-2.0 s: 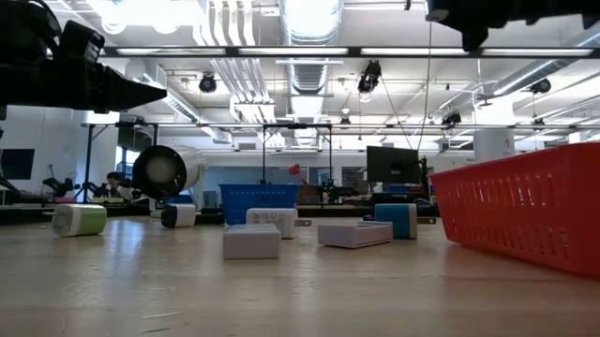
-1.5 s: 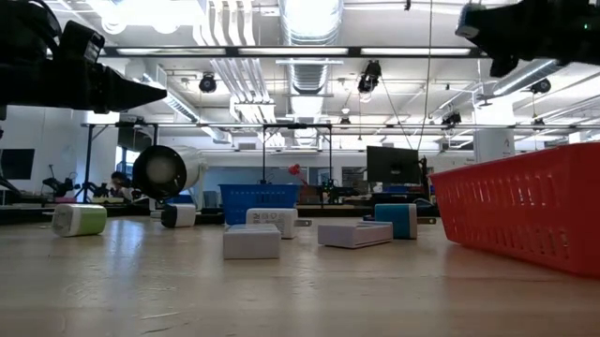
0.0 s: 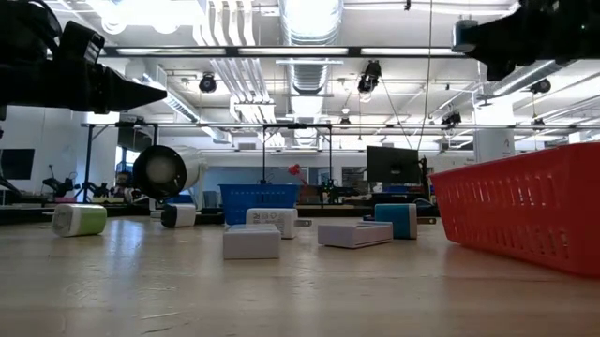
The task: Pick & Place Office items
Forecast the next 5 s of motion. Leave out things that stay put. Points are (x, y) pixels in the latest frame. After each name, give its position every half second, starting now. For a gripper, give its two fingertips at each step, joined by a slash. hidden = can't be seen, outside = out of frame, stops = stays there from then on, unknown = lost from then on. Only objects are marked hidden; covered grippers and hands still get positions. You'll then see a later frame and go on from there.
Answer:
blue and white charger: (465, 36) (440, 16) (478, 64) hidden hidden hidden hidden hidden hidden hidden hidden
right gripper: (463, 34)/(454, 49) (439, 11)/(431, 25) (494, 70)/(470, 69) (550, 134)/(511, 126) (575, 165)/(526, 162) (591, 172)/(524, 173) (546, 116)/(487, 121) (472, 41)/(443, 48) outside (457, 34)/(455, 37) (467, 56)/(465, 59)

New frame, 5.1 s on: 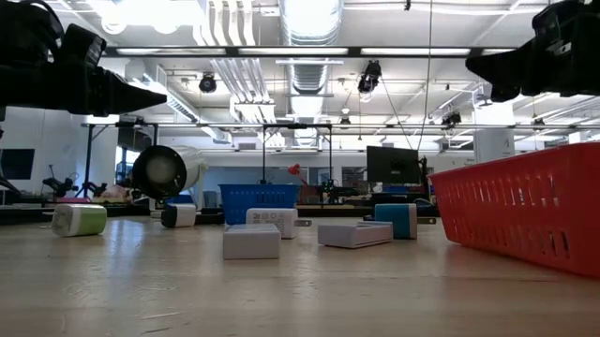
flat black charger: (209, 218) (209, 218) (209, 218) (209, 218) (209, 218) (209, 218) (209, 218) (209, 218) (205, 218) (203, 152) (193, 91)
left gripper: (167, 98)/(163, 96) (167, 98)/(163, 96) (166, 75)/(163, 74) (182, 113)/(182, 111) (198, 151)/(201, 148) (202, 192)/(207, 188) (202, 219)/(207, 213) (201, 224)/(206, 220) (200, 223)/(204, 220) (200, 155)/(204, 152) (193, 92)/(198, 91)

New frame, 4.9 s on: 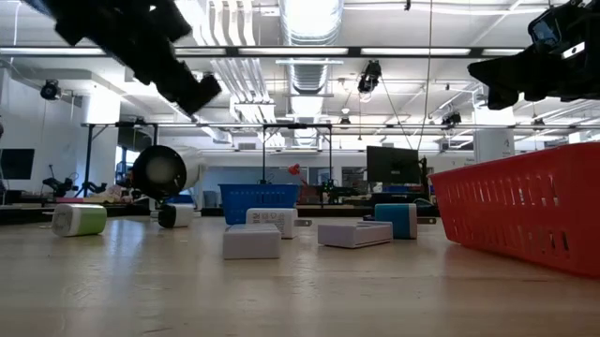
flat black charger: (200, 95) (169, 71) (157, 81) (159, 62) (185, 50) (242, 68) (271, 142) hidden hidden hidden hidden
left gripper: (199, 97)/(203, 95) (172, 68)/(175, 71) (162, 76)/(166, 80) (163, 58)/(167, 61) (188, 48)/(192, 51) (244, 69)/(248, 70) (271, 148)/(274, 146) (264, 175)/(268, 172) (258, 201)/(262, 197) (250, 203)/(258, 199) (233, 110)/(239, 107)
right gripper: (470, 67)/(468, 70) (468, 69)/(466, 72) (467, 70)/(465, 73) (465, 74)/(463, 77) (462, 77)/(460, 80) (458, 80)/(457, 83) stops

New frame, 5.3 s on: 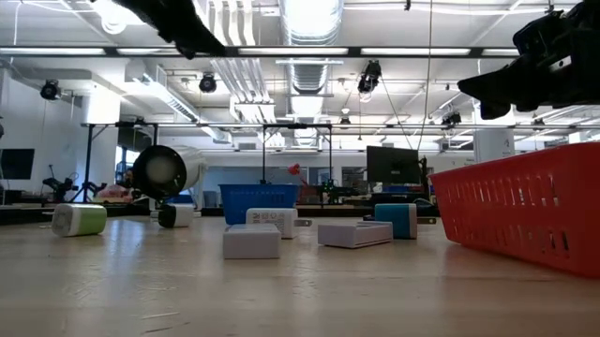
left gripper: (223, 53)/(227, 52) (187, 31)/(188, 31) (169, 50)/(169, 52) (166, 76)/(164, 77) (167, 94)/(164, 93) (167, 96)/(164, 95) stops
right gripper: (458, 83)/(457, 86) (458, 81)/(457, 84) (458, 80)/(457, 82) (456, 86)/(454, 89) (452, 96)/(451, 99) (434, 104)/(433, 106) (418, 133)/(414, 134) (402, 166)/(396, 167) (395, 186)/(388, 186) (394, 198)/(388, 197) (393, 209)/(387, 207)

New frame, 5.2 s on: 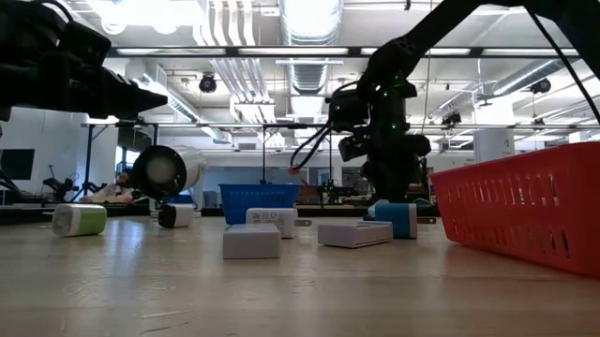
white wall charger: (383, 211) (383, 212) (383, 211) (377, 191) (350, 81) (421, 7) (440, 16) (459, 25) (473, 35) (467, 42) (472, 18)
right gripper: (393, 213)/(386, 212) (392, 215)/(386, 213) (392, 213)/(386, 211) (386, 192)/(381, 190) (358, 86)/(354, 82) (420, 12)/(417, 16) (440, 19)/(436, 25) (460, 26)/(455, 33) (474, 34)/(470, 42) (470, 41)/(466, 50) (473, 21)/(468, 29)

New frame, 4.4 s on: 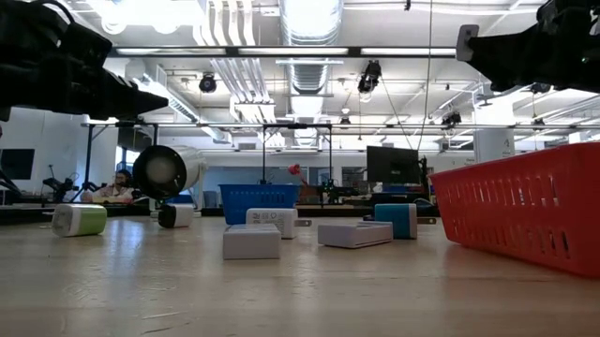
white wall charger: (467, 43) (471, 26) (468, 2) (471, 24) (499, 78) (523, 115) (544, 140) hidden hidden hidden hidden
right gripper: (470, 42)/(465, 51) (473, 27)/(468, 36) (472, 4)/(463, 11) (487, 22)/(465, 24) (534, 79)/(492, 74) (568, 113)/(511, 111) (595, 134)/(526, 139) outside outside outside (439, 0)/(436, 3)

